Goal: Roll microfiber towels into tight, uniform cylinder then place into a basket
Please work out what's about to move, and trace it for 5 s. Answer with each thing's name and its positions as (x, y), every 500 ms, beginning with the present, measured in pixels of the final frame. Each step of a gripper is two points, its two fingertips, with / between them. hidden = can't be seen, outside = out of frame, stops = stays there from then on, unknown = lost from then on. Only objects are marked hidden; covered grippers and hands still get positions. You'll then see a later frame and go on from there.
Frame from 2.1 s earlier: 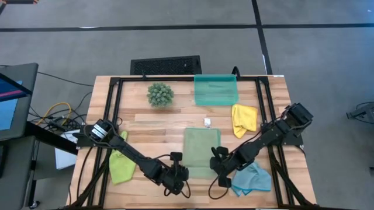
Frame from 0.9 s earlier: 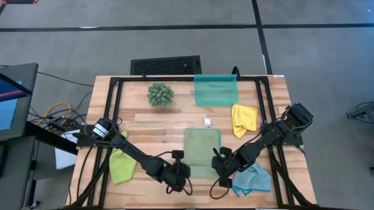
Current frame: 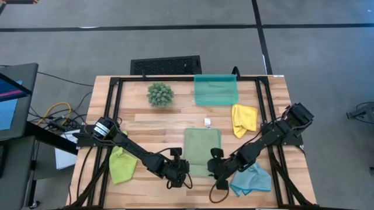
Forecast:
sage green microfiber towel: (202, 153) (202, 153) (202, 153) (203, 158) stops
robot's left gripper: (185, 166)/(185, 166) (185, 167)/(185, 167) (189, 168)/(189, 168) (192, 170)/(192, 170) (191, 173)/(191, 173) (194, 182)/(194, 182) (198, 181)/(194, 189) (195, 176)/(191, 186) (194, 178)/(189, 187) (193, 176)/(191, 183) (191, 180)/(191, 182)
robot's right gripper: (208, 176)/(208, 169) (202, 178)/(200, 171) (202, 174)/(201, 171) (202, 180)/(202, 178) (203, 183)/(203, 182) (205, 183)/(205, 182) (205, 183)/(205, 182) (205, 180)/(205, 180) (205, 179)/(205, 178) (205, 179)/(205, 177) (207, 182)/(207, 175)

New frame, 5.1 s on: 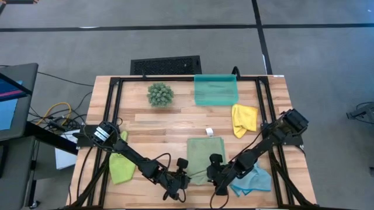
sage green microfiber towel: (205, 160) (206, 160) (206, 160) (205, 161) (205, 161) (205, 163) (205, 163) (206, 156) (207, 150) stops
robot's left gripper: (191, 180)/(191, 181) (189, 177)/(189, 178) (189, 177)/(189, 178) (188, 180)/(188, 180) (188, 177)/(187, 183) (189, 182)/(187, 188) (195, 184)/(192, 190) (193, 150)/(193, 156) (189, 126)/(189, 131) (191, 155)/(188, 160) (191, 164)/(189, 169)
robot's right gripper: (208, 181)/(207, 173) (212, 184)/(210, 176) (217, 185)/(216, 177) (219, 175)/(219, 169) (218, 176)/(218, 171) (225, 191)/(225, 191) (217, 184)/(217, 181) (214, 154)/(215, 152) (216, 128)/(216, 127) (209, 157)/(209, 154) (208, 178)/(207, 171)

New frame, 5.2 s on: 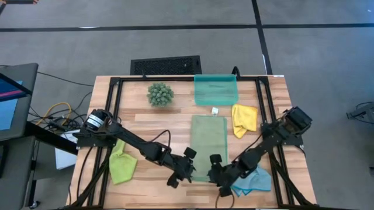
robot's left gripper: (196, 171)/(193, 176) (196, 178)/(193, 183) (191, 179)/(187, 184) (195, 179)/(192, 184) (196, 178)/(193, 183) (201, 172)/(198, 178) (198, 173)/(196, 178) (199, 178)/(195, 183) (197, 175)/(193, 181) (196, 174)/(195, 178) (195, 175)/(195, 175)
robot's right gripper: (209, 182)/(207, 176) (208, 181)/(207, 176) (210, 185)/(208, 181) (205, 185)/(203, 179) (206, 183)/(204, 175) (206, 179)/(206, 177) (208, 179)/(208, 179) (208, 176)/(208, 176) (206, 174)/(206, 174) (207, 172)/(207, 171) (210, 172)/(210, 168)

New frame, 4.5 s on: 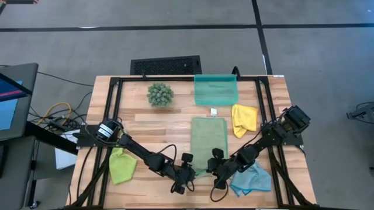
robot's left gripper: (196, 174)/(195, 178) (195, 175)/(195, 175) (194, 176)/(194, 177) (190, 172)/(190, 172) (189, 174)/(189, 174) (186, 166)/(186, 171) (181, 164)/(181, 168) (191, 171)/(191, 172) (188, 169)/(188, 169) stops
robot's right gripper: (207, 172)/(207, 171) (210, 172)/(210, 168) (209, 181)/(208, 174) (217, 186)/(215, 182) (218, 186)/(218, 185) (216, 180)/(216, 179) (217, 177)/(217, 176) (218, 177)/(218, 176) (219, 178)/(218, 176) (224, 173)/(224, 169) (207, 182)/(206, 177)

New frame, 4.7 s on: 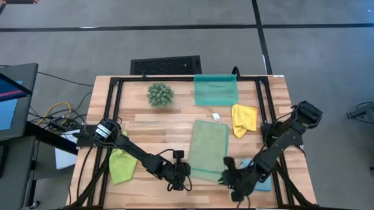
robot's left gripper: (188, 169)/(188, 169) (188, 169)/(188, 169) (189, 169)/(189, 169) (194, 169)/(193, 173) (200, 176)/(196, 183) (197, 172)/(196, 176) (196, 174)/(196, 174) (196, 171)/(196, 171) (197, 169)/(197, 171) (203, 173)/(201, 181) (199, 166)/(198, 169)
robot's right gripper: (218, 183)/(217, 180) (206, 181)/(205, 173) (206, 180)/(205, 175) (210, 177)/(210, 177) (211, 177)/(210, 175) (211, 177)/(211, 175) (215, 179)/(214, 172) (209, 179)/(208, 173) (210, 177)/(209, 175) stops

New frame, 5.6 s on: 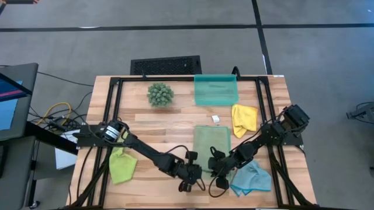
robot's left gripper: (198, 173)/(198, 173) (196, 171)/(196, 171) (196, 171)/(196, 171) (196, 171)/(196, 171) (196, 171)/(196, 171) (196, 171)/(196, 171) (195, 171)/(195, 171) (195, 171)/(195, 171) (198, 167)/(198, 167) (199, 163)/(199, 163) (202, 172)/(202, 172)
robot's right gripper: (212, 175)/(212, 174) (213, 179)/(213, 174) (224, 173)/(224, 172) (229, 181)/(229, 177) (233, 181)/(233, 177) (236, 178)/(236, 175) (235, 185)/(233, 181) (225, 172)/(225, 171) (232, 176)/(232, 175) stops

